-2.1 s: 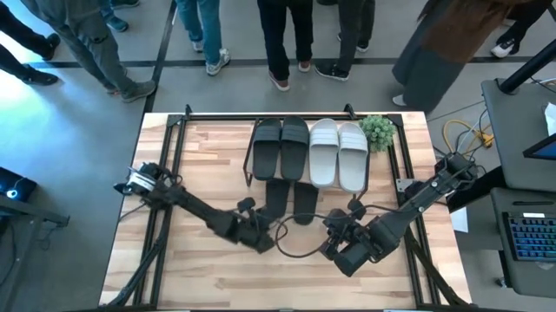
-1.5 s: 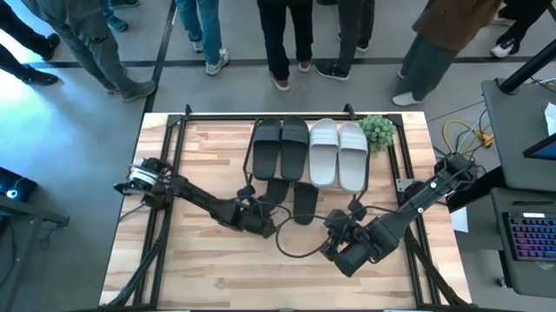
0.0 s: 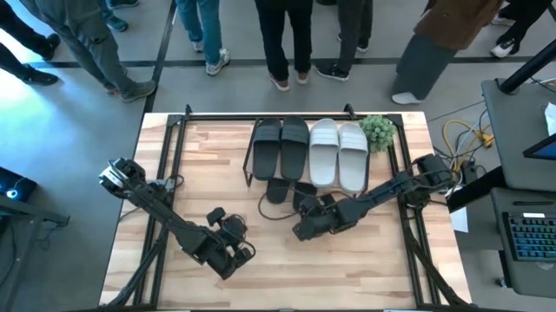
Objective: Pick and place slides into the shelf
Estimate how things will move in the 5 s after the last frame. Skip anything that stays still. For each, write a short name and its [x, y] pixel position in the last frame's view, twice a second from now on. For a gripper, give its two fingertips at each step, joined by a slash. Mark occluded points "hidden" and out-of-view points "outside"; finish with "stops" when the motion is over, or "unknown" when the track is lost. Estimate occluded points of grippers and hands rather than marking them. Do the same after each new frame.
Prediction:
robot's left gripper: [248, 230]/[248, 231] [249, 230]/[249, 230] [255, 223]/[255, 223] [272, 207]/[272, 207] [274, 195]/[275, 195] [275, 196]/[275, 196] [276, 206]/[276, 207] [279, 201]/[279, 201] [273, 211]/[273, 211] [263, 214]/[263, 214] [261, 214]/[261, 215]
robot's right gripper: [300, 214]/[300, 214] [298, 209]/[298, 209] [306, 222]/[306, 222] [320, 226]/[320, 226] [322, 222]/[322, 222] [322, 221]/[322, 221] [323, 220]/[323, 220] [325, 220]/[325, 220] [318, 224]/[318, 224] [301, 221]/[301, 221] [300, 207]/[300, 207]

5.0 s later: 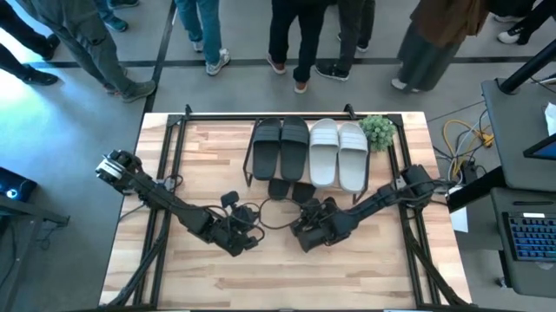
robot's left gripper: [261, 214]/[261, 215] [263, 220]/[263, 220] [260, 202]/[260, 202] [274, 195]/[274, 195] [236, 157]/[236, 157] [214, 153]/[214, 153] [199, 155]/[199, 155] [210, 170]/[210, 170] [218, 179]/[218, 179] stops
robot's right gripper: [300, 207]/[300, 207] [300, 217]/[300, 217] [321, 232]/[321, 232] [304, 228]/[304, 228] [327, 191]/[327, 191] [340, 189]/[340, 189] [354, 189]/[354, 189] [358, 194]/[358, 194] [356, 200]/[356, 200] stops

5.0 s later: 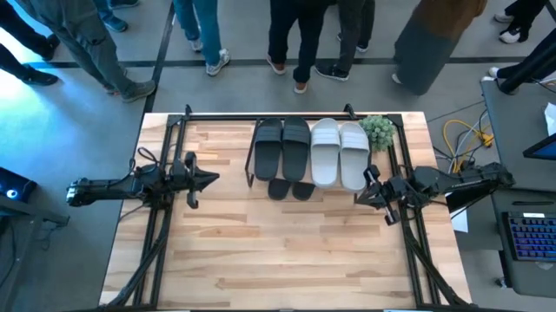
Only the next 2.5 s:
robot's right gripper: [355, 202]/[355, 202] [354, 193]/[354, 193] [354, 190]/[354, 190] stops

